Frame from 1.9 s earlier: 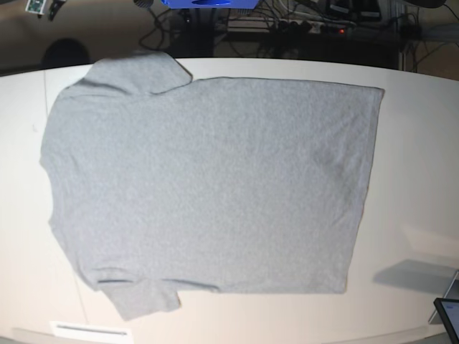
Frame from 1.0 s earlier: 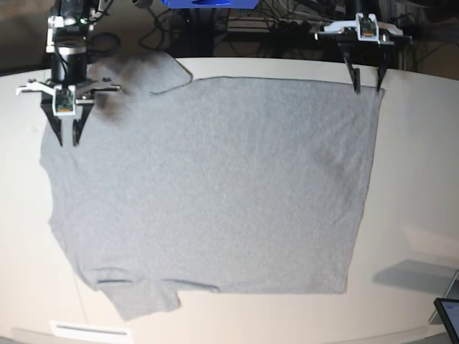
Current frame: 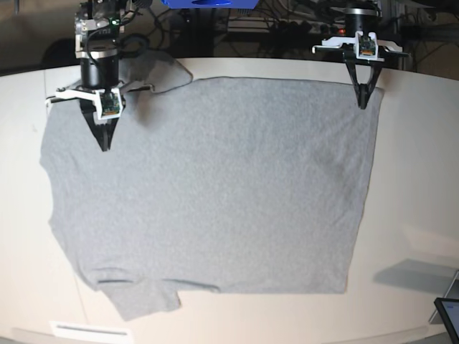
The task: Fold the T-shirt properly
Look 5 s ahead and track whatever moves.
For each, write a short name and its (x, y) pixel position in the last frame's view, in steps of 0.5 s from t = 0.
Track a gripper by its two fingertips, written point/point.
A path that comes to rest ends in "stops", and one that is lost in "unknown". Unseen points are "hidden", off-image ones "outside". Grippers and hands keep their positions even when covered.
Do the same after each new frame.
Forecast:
robot's left gripper: (366, 103)/(366, 103) (365, 107)/(365, 107) (377, 106)/(377, 106) (378, 106)/(378, 106) (378, 106)/(378, 106) (378, 105)/(378, 105) (378, 105)/(378, 105) (380, 96)/(375, 96) (402, 80)/(388, 86) (402, 80)/(394, 89) (394, 87)/(387, 96)
robot's right gripper: (100, 148)/(100, 148) (87, 140)/(86, 140) (50, 119)/(46, 111) (54, 105)/(52, 91) (61, 94)/(60, 79) (71, 105)/(72, 90) (70, 107)/(70, 99) (77, 102)/(77, 102) (80, 101)/(80, 100) stops

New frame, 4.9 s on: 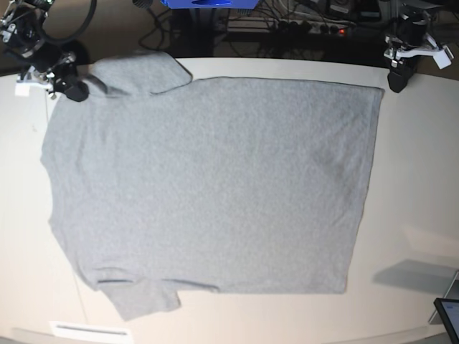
grey T-shirt: (204, 183) (204, 183) (204, 183) (204, 183) (204, 185) (203, 191) (203, 200) (204, 211) (205, 215) (204, 216) (203, 221)
robot's left gripper: (397, 84)/(389, 93) (387, 89)/(380, 98) (367, 99)/(360, 108) (361, 97)/(361, 97) (363, 113)/(362, 113) (372, 140)/(371, 141) (378, 149)/(377, 149) (395, 157)/(394, 157) (375, 158)/(374, 158) (371, 153)/(370, 154) (370, 163)/(369, 163)
robot's right gripper: (81, 99)/(81, 99) (81, 99)/(81, 99) (80, 99)/(80, 99) (80, 101)/(80, 100) (72, 116)/(72, 115) (71, 137)/(71, 136) (78, 155)/(78, 154) (75, 172)/(75, 172) (64, 177)/(64, 176) (55, 186)/(55, 185) (50, 195)/(50, 194)

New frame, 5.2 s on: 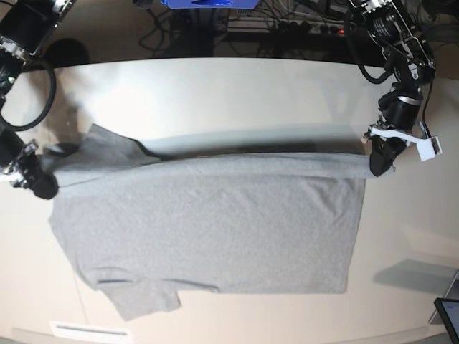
robot's left gripper: (374, 173)/(374, 174) (378, 187)/(377, 187) (378, 201)/(378, 202) (359, 208)/(359, 208) (363, 210)/(362, 211) (355, 208)/(354, 209) (358, 208)/(357, 208) (359, 207)/(359, 207) (357, 207)/(356, 208) (371, 215)/(358, 222) (368, 225)/(351, 228)
robot's right gripper: (50, 196)/(50, 195) (55, 206)/(54, 205) (68, 212)/(67, 212) (73, 211)/(73, 211) (70, 208)/(70, 208) (82, 214)/(82, 213) (87, 216)/(87, 216) (76, 218)/(76, 218) (68, 217)/(68, 217) (68, 226)/(56, 218) (50, 246)/(36, 240)

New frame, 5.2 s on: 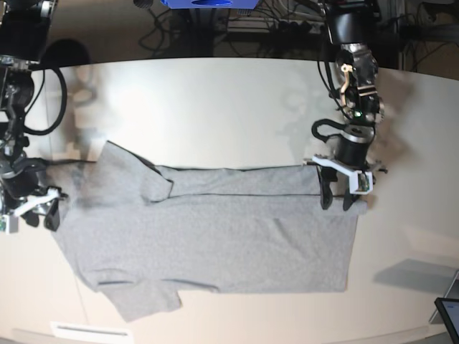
grey T-shirt: (199, 229) (199, 229) (199, 229) (199, 229) (199, 228) (198, 225) (198, 221) (198, 218) (197, 214) (198, 210) (198, 206)
robot's left gripper: (341, 201)/(323, 200) (347, 206)/(328, 205) (359, 231)/(339, 230) (349, 213)/(331, 213) (345, 203)/(328, 203) (341, 179)/(324, 178) (340, 160)/(323, 159) (340, 149)/(323, 147) (347, 170)/(328, 167) (349, 169)/(332, 169) (355, 152)/(338, 151)
robot's right gripper: (57, 225)/(40, 222) (100, 207)/(81, 210) (96, 221)/(76, 224) (98, 206)/(78, 209) (85, 194)/(67, 195) (86, 185)/(68, 186) (81, 173)/(63, 174) (80, 164)/(62, 165) (80, 163)/(61, 165) (80, 163)/(62, 164) (79, 157)/(60, 159)

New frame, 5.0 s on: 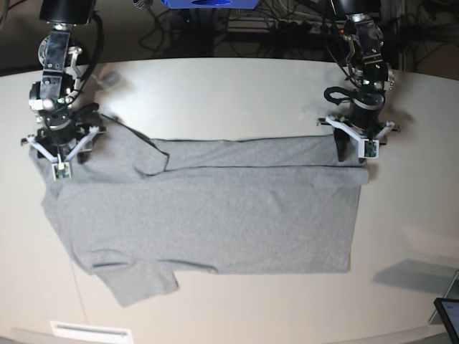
grey T-shirt: (198, 206) (198, 191) (197, 177) stops
robot's left gripper: (355, 152)/(338, 151) (357, 129)/(339, 127) (374, 112)/(357, 110) (374, 114)/(355, 112) (374, 123)/(355, 121) (374, 128)/(355, 126) (374, 128)/(355, 126) (374, 124)/(355, 122) (373, 120)/(354, 119) stops
robot's right gripper: (79, 157)/(60, 159) (78, 136)/(59, 139) (68, 121)/(49, 123) (63, 125)/(44, 126) (80, 102)/(61, 102) (78, 79)/(62, 76) (83, 79)/(68, 75) (103, 77)/(83, 75) (109, 82)/(89, 81) (112, 85)/(99, 85) (104, 90)/(104, 90)

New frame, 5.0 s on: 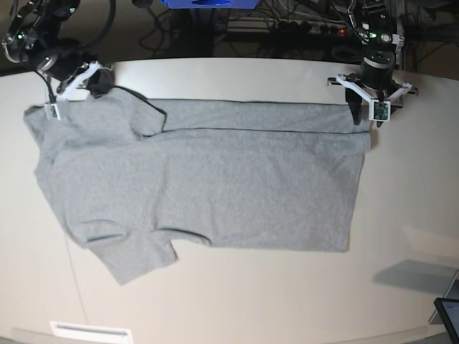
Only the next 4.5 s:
robot's right gripper: (104, 90)/(104, 90) (113, 107)/(112, 107) (93, 91)/(73, 90) (99, 94)/(81, 91) (104, 85)/(88, 82) (121, 85)/(107, 84) (117, 90)/(103, 89) (111, 90)/(106, 89) (108, 91)/(108, 91) (98, 123)/(97, 123)

